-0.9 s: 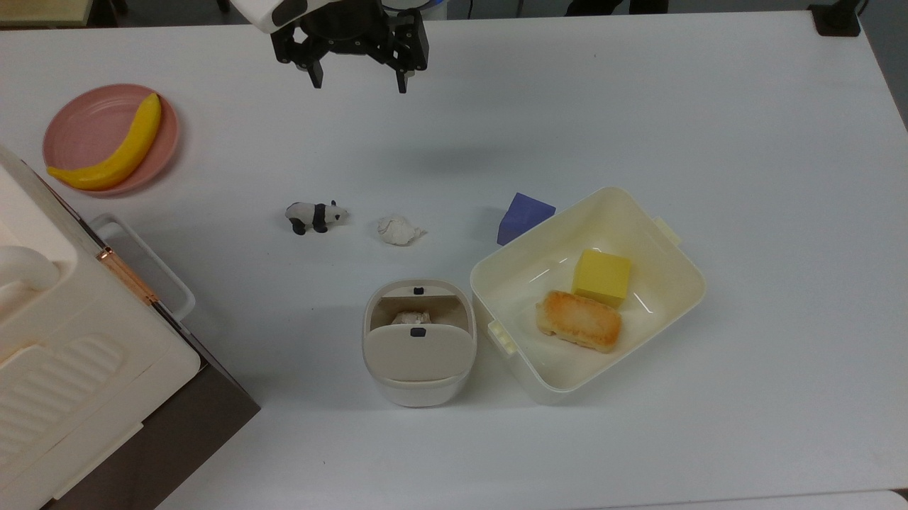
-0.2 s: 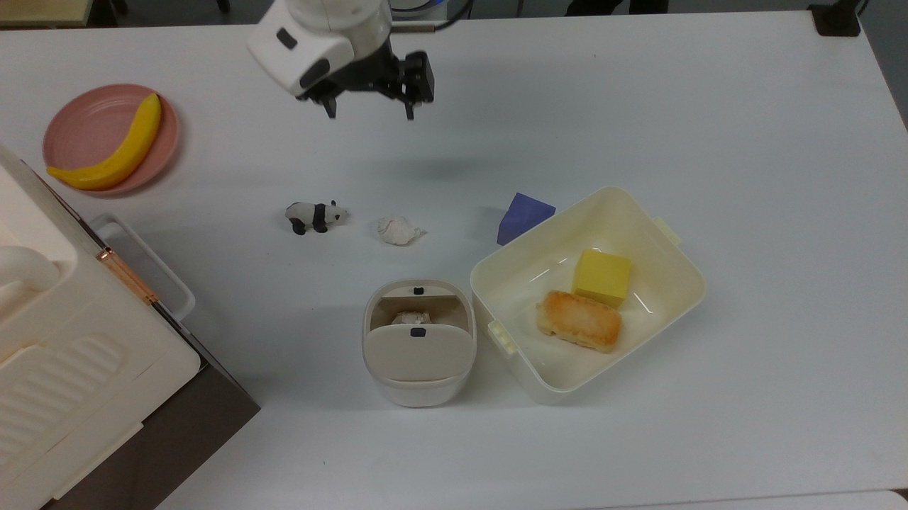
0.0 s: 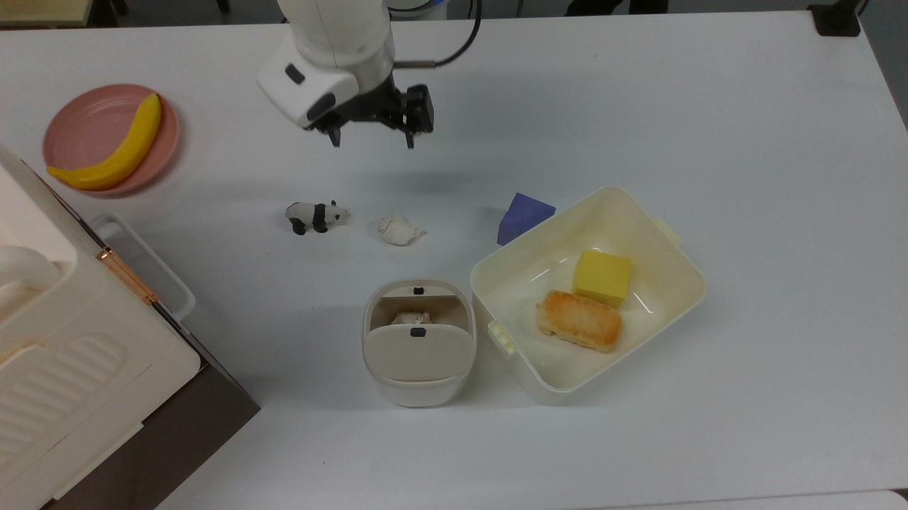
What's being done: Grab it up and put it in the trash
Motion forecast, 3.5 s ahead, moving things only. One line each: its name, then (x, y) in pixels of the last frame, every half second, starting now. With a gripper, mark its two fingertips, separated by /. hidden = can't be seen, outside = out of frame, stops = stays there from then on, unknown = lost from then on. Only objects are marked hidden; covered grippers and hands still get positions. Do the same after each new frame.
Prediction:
crumpled white paper ball: (400, 231) (400, 231) (400, 231) (402, 224) (395, 230) (409, 307) (411, 323) (411, 323)
gripper: (340, 138)/(408, 139) (358, 211)/(415, 211) (380, 238)/(416, 236) (398, 229)/(403, 229) (397, 236)/(404, 237) (365, 291)/(414, 308) (349, 262)/(420, 288) (326, 117)/(404, 131)

